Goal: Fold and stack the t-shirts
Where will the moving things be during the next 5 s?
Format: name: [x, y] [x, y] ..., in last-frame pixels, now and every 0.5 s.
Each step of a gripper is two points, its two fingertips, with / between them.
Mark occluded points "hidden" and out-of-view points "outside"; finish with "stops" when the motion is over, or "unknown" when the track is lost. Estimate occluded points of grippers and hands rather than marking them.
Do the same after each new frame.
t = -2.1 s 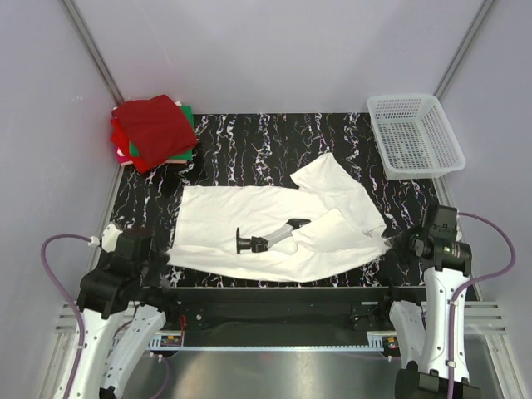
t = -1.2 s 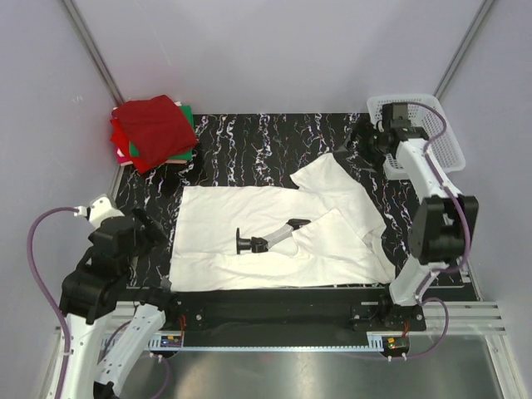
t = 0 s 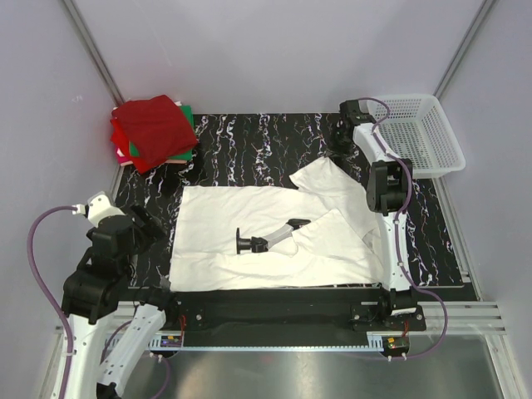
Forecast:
robot's left gripper: [130, 235]/[157, 219] [151, 208]/[176, 196] [177, 187]/[194, 179] [174, 186]/[188, 179] [175, 192]/[189, 185] [184, 189]/[185, 188] [185, 189]/[185, 189] [181, 184]/[181, 184] [180, 197]/[190, 192] [183, 193]/[191, 189] [188, 188]/[188, 188]
robot's right gripper: [326, 157]/[326, 157] [319, 164]/[319, 164] [309, 183]/[309, 183] [298, 186]/[298, 186] [297, 188]/[297, 188] [299, 185]/[299, 185] [303, 179]/[303, 179] [329, 179]/[329, 179] [334, 184]/[334, 184] stops

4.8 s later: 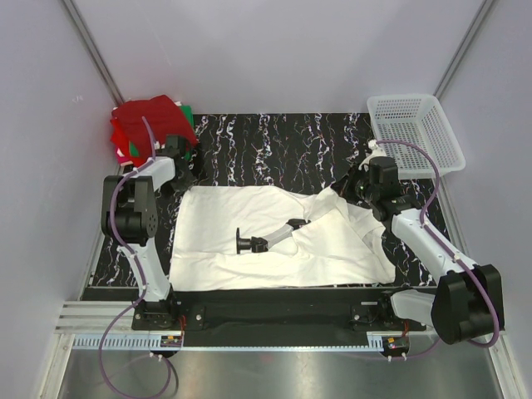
white t-shirt: [279, 239] [280, 238] [281, 241] [280, 246] [281, 249] [282, 250] [278, 240] [276, 225] [267, 216] stops
robot's left gripper: [188, 188]/[188, 188] [185, 186]/[185, 186] [182, 196]/[182, 196] [179, 203]/[179, 203] [161, 230]/[176, 216] [179, 225]/[192, 217] [207, 226]/[217, 223] [234, 273]/[243, 270] [281, 296]/[293, 294] [237, 250]/[255, 245] [225, 247]/[237, 244]
robot's right gripper: [333, 186]/[333, 186] [354, 185]/[354, 185] [374, 189]/[374, 189] [383, 203]/[383, 203] [378, 212]/[398, 233] [355, 227]/[373, 248] [338, 196]/[355, 215] [302, 146]/[316, 161] [267, 127]/[279, 139] [286, 119]/[303, 129] [299, 167]/[316, 176]

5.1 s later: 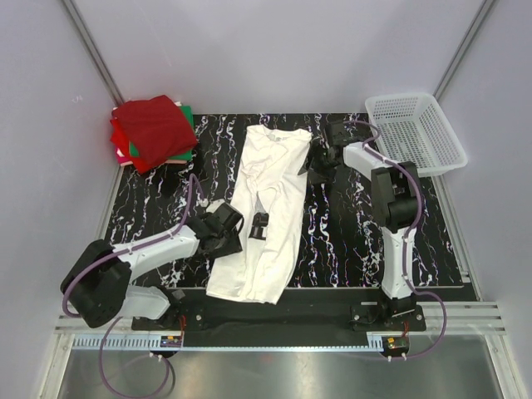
robot's left gripper: [227, 252]/[239, 249] [243, 253]/[253, 249] [248, 255]/[258, 252] [229, 261]/[243, 256] [219, 279]/[233, 272] [230, 280]/[243, 273] [231, 294]/[244, 288] [236, 290]/[236, 290] [241, 284]/[241, 284] [242, 291]/[242, 291] [240, 290]/[240, 290]
robot's right gripper: [300, 174]/[314, 182] [295, 161]/[295, 162] [294, 153]/[309, 161] [316, 204]/[332, 213] [315, 265]/[326, 270] [310, 278]/[318, 280] [314, 279]/[315, 279] [313, 276]/[313, 276] [315, 277]/[315, 277] [312, 288]/[331, 293] [315, 291]/[325, 294]

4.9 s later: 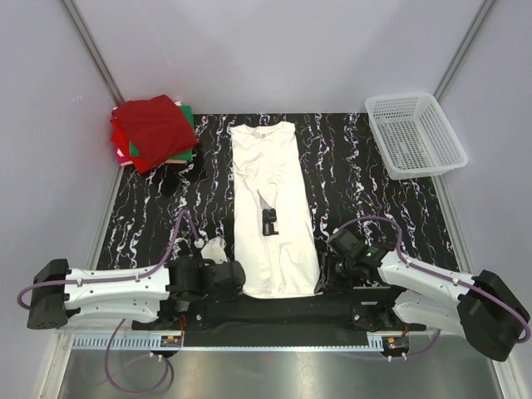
white t-shirt: [273, 214] [273, 214] [274, 216] [272, 198] [271, 184] stops
robot's left gripper: [240, 290]/[240, 290] [240, 290]/[240, 290] [249, 294]/[249, 294] [240, 265]/[241, 264] [232, 209]/[233, 208] [234, 189]/[234, 189] [237, 186]/[238, 186] [228, 167]/[238, 164] [229, 177]/[240, 173] [242, 188]/[251, 185] [234, 184]/[244, 180]
robot's right gripper: [315, 291]/[326, 294] [319, 291]/[319, 291] [320, 289]/[320, 289] [310, 256]/[310, 256] [305, 195]/[305, 195] [305, 173]/[305, 173] [303, 175]/[303, 175] [302, 157]/[312, 162] [300, 168]/[306, 172] [294, 179]/[297, 181] [293, 170]/[303, 177]

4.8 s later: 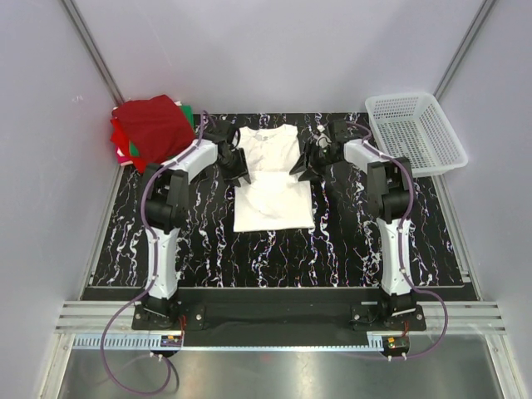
white t-shirt: [272, 180] [271, 180] [271, 180] [271, 180] [271, 180] [271, 183] [271, 191] [271, 192] [270, 194] [273, 217] [282, 234]
robot's left gripper: [240, 185]/[249, 182] [226, 216]/[238, 212] [229, 237]/[241, 231] [231, 236]/[242, 230] [235, 231]/[245, 225] [242, 227]/[242, 227] [242, 243]/[242, 243] [242, 244]/[242, 244] [242, 244]/[242, 244] [252, 274]/[252, 274] [273, 283]/[273, 283]
robot's right gripper: [291, 173]/[299, 179] [309, 202]/[320, 208] [312, 226]/[323, 233] [309, 219]/[316, 223] [311, 220]/[313, 222] [312, 222]/[312, 222] [309, 227]/[324, 236] [310, 233]/[318, 239] [313, 237]/[313, 237] [324, 243]/[324, 243] [338, 263]/[338, 263]

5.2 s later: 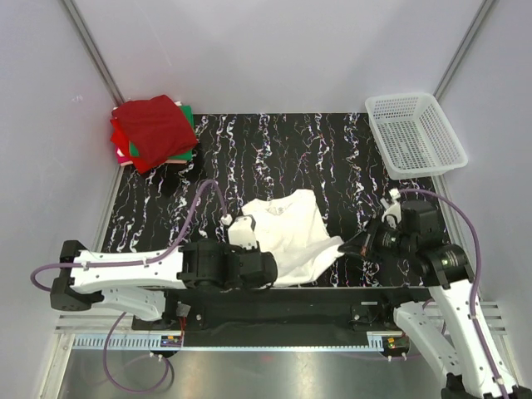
white t-shirt: [286, 241] [288, 231] [287, 223] [285, 208] [286, 206] [286, 206] [288, 208] [291, 219] [291, 219] [292, 221] [293, 224]
robot's left gripper: [264, 274]/[265, 274] [244, 238]/[245, 238] [241, 211]/[242, 210] [246, 193]/[246, 192] [241, 181]/[251, 178] [243, 196]/[255, 193] [256, 218]/[265, 215] [256, 231]/[267, 229] [256, 221]/[267, 218] [266, 235]/[276, 233] [266, 241]/[275, 239]
robot's right gripper: [340, 248]/[340, 248] [331, 219]/[331, 219] [323, 191]/[323, 191] [312, 179]/[312, 179] [323, 171]/[327, 174] [308, 184]/[316, 189] [311, 216]/[314, 219] [317, 220]/[322, 226] [299, 194]/[307, 199] [284, 195]/[287, 198] [292, 185]/[295, 188]

